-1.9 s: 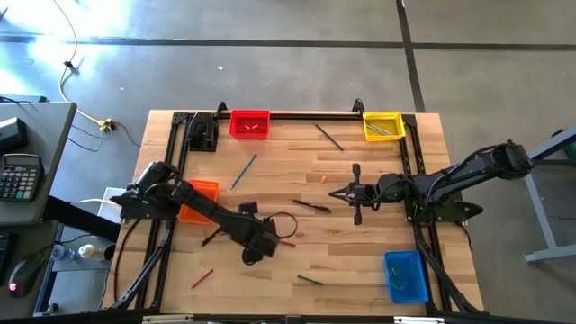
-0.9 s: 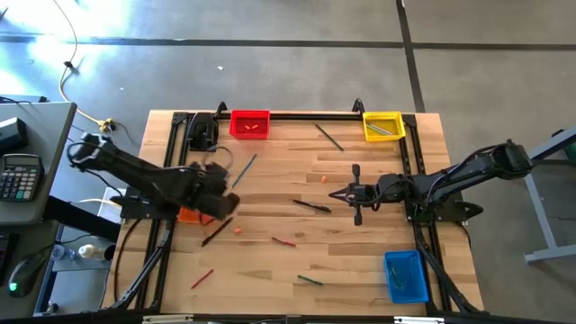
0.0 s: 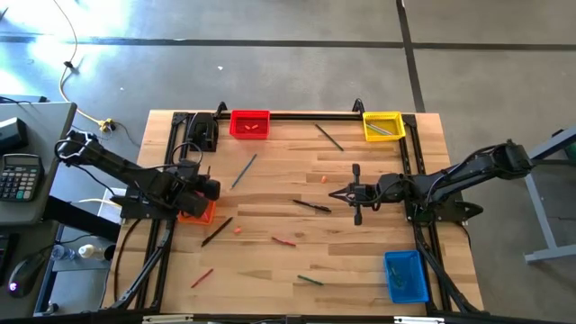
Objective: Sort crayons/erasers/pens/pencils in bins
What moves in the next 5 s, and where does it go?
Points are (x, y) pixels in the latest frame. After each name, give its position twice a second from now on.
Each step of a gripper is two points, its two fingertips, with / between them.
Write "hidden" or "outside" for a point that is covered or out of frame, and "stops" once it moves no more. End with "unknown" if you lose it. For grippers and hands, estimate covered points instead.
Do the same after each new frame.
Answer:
brown pencil: (203, 187) (205, 194) (209, 199) stops
robot's left gripper: (208, 177)/(209, 177) (209, 179)/(212, 180) (213, 177)/(218, 180) (251, 200)/(251, 201) (265, 204)/(265, 205) (255, 225)/(254, 229) (241, 224)/(241, 232) (242, 229)/(241, 235) (249, 216)/(249, 216) (256, 153)/(257, 153) (257, 120)/(257, 120)

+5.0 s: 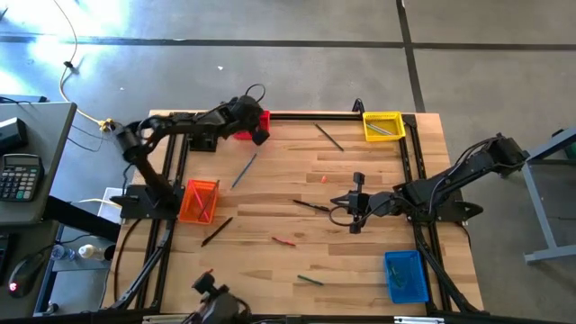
robot's left gripper: (257, 120)/(257, 120) (261, 119)/(262, 120) (258, 114)/(261, 118) (262, 123)/(263, 124) (263, 159)/(263, 159) (256, 173)/(256, 173) (254, 184)/(254, 184) (248, 186)/(248, 187) stops
robot's right gripper: (331, 201)/(331, 201) (331, 201)/(331, 201) (331, 201)/(331, 201) (330, 200)/(330, 200) (326, 198)/(326, 198) (323, 201)/(323, 201) (306, 229)/(307, 226) (298, 244)/(301, 233) (293, 243)/(296, 232) (289, 248)/(291, 237) (291, 243)/(292, 236)

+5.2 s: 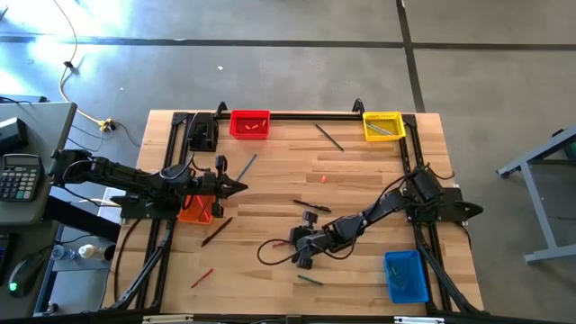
red crayon: (284, 242) (295, 236) hidden (391, 262) (400, 266) hidden hidden hidden (402, 274) stops
robot's left gripper: (248, 188)/(248, 188) (248, 185)/(248, 186) (248, 185)/(248, 186) (248, 185)/(248, 186) (248, 186)/(248, 186) (248, 186)/(248, 186) (249, 186)/(249, 186) (249, 186)/(249, 187) (249, 186)/(249, 187) (249, 186)/(249, 187) (250, 201)/(250, 201)
robot's right gripper: (293, 241)/(294, 237) (305, 236)/(305, 235) (327, 237)/(328, 235) (378, 253)/(379, 252) (416, 274)/(417, 273) (413, 271)/(414, 269) (413, 278)/(418, 273) (400, 276)/(400, 275) (356, 272)/(356, 272) (325, 261)/(325, 261) (317, 233)/(317, 233)

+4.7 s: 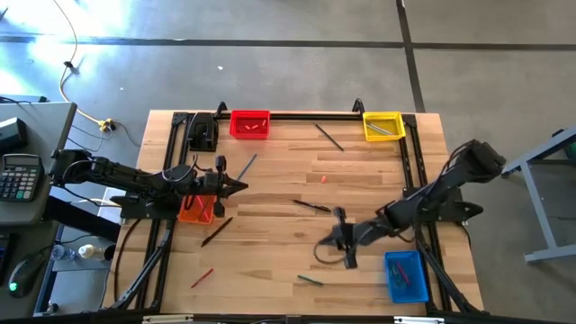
black pen: (217, 231) (217, 231) (217, 231) (217, 231) (217, 231) (217, 231) (225, 227) (234, 228) (240, 234) hidden (244, 232)
robot's left gripper: (249, 187)/(249, 187) (250, 212)/(250, 212) (235, 222)/(235, 224) (233, 216)/(235, 223) (231, 214)/(233, 221) (231, 217)/(232, 223) (236, 223)/(236, 223) (265, 225)/(265, 225) (248, 226)/(248, 228) (241, 233)/(242, 241) (237, 231)/(238, 234)
robot's right gripper: (320, 244)/(320, 244) (317, 234)/(317, 234) (318, 238)/(318, 238) (319, 238)/(319, 238) (319, 238)/(319, 238) (319, 238)/(319, 238) (319, 238)/(319, 238) (322, 233)/(322, 233) stops

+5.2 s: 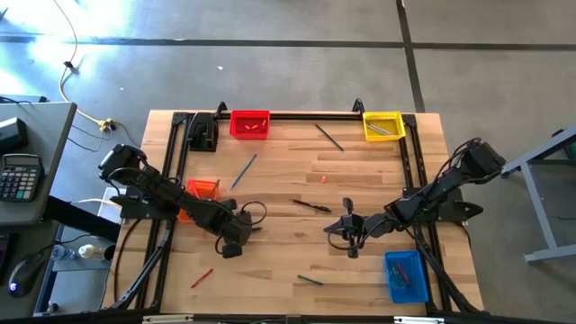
black pen: (244, 232) (254, 238) (279, 243) (294, 231) (302, 222) (305, 216) (307, 212) (318, 189) (339, 155) (347, 133) hidden
robot's left gripper: (238, 232)/(238, 233) (248, 239)/(248, 239) (277, 244)/(276, 244) (299, 234)/(299, 235) (304, 220)/(304, 221) (305, 217)/(305, 218) (305, 214)/(305, 218) (298, 205)/(298, 217) (293, 191)/(294, 201) stops
robot's right gripper: (324, 231)/(324, 231) (325, 231)/(325, 231) (323, 231)/(323, 230) (319, 229)/(319, 217) (307, 217)/(308, 203) (304, 214)/(305, 206) (305, 210)/(305, 209) (311, 189)/(311, 188) (336, 138)/(336, 137) (361, 119)/(361, 118) (376, 116)/(377, 115)

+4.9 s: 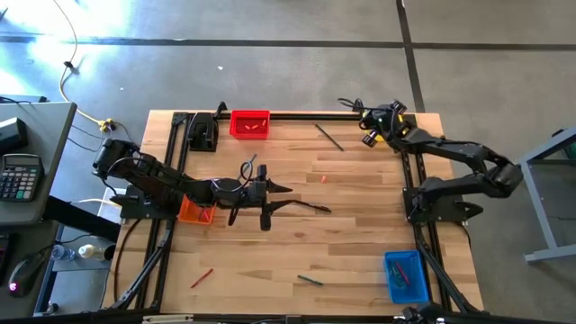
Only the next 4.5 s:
robot's left gripper: (293, 191)/(294, 200) (293, 191)/(294, 200) (293, 191)/(294, 200) (293, 191)/(294, 200) (293, 191)/(294, 200) (292, 193)/(293, 201) (283, 212)/(283, 217) (253, 244)/(253, 247) (218, 262)/(219, 270) (206, 271)/(207, 280)
robot's right gripper: (375, 116)/(375, 116) (380, 112)/(381, 112) (379, 117)/(379, 116) (378, 118)/(379, 117) (378, 119)/(381, 115) (360, 118)/(360, 118) (327, 158)/(327, 158) (332, 182)/(332, 182) (333, 190)/(333, 190) (333, 191)/(333, 191)

